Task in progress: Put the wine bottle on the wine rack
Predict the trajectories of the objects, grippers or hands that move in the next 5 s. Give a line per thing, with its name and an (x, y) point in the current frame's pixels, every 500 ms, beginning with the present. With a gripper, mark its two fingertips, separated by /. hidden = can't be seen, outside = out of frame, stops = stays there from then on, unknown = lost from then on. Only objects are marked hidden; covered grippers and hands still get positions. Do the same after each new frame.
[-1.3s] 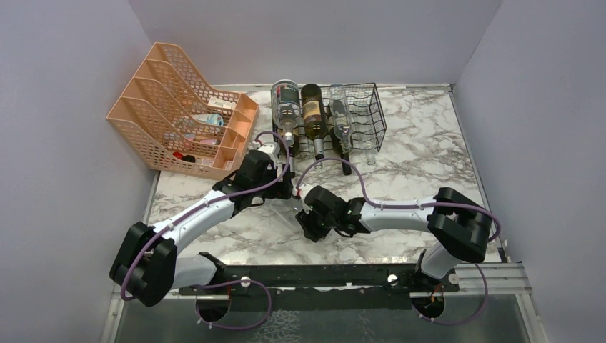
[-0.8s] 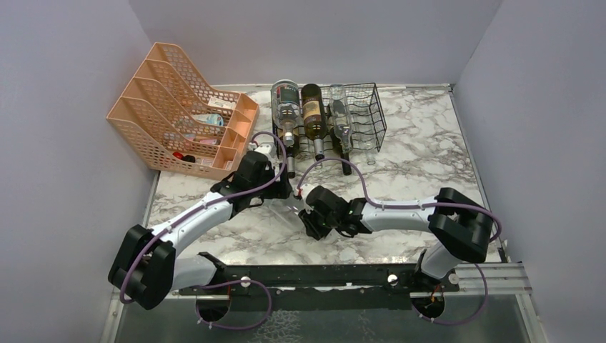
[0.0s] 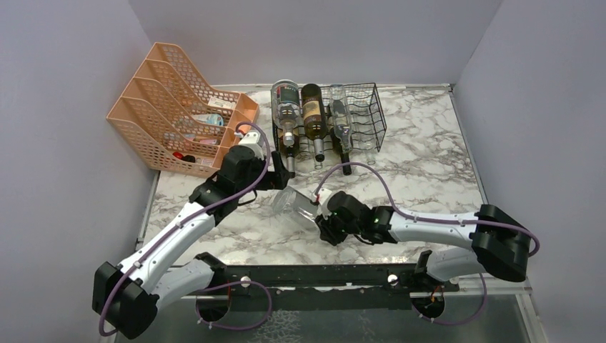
clear glass wine bottle: (298, 208) (305, 183) (318, 156) (337, 132) (356, 108) (364, 102) stops
robot's left gripper: (265, 173)/(290, 174) (241, 151)/(269, 150) (234, 148)/(262, 146) (236, 149)/(265, 147) (243, 152)/(272, 152) (252, 156)/(280, 158) (253, 157)/(281, 160) (253, 157)/(281, 160) (250, 157)/(278, 161) (222, 143)/(255, 147) (192, 135)/(229, 141)
robot's right gripper: (321, 235)/(326, 229) (323, 214)/(328, 208) (325, 173)/(333, 167) (367, 119)/(377, 118) (366, 134)/(375, 133) (365, 128)/(373, 127) (365, 132)/(373, 132) (360, 121)/(378, 120) (375, 126)/(395, 128) (405, 157)/(430, 161) (447, 146)/(477, 150)

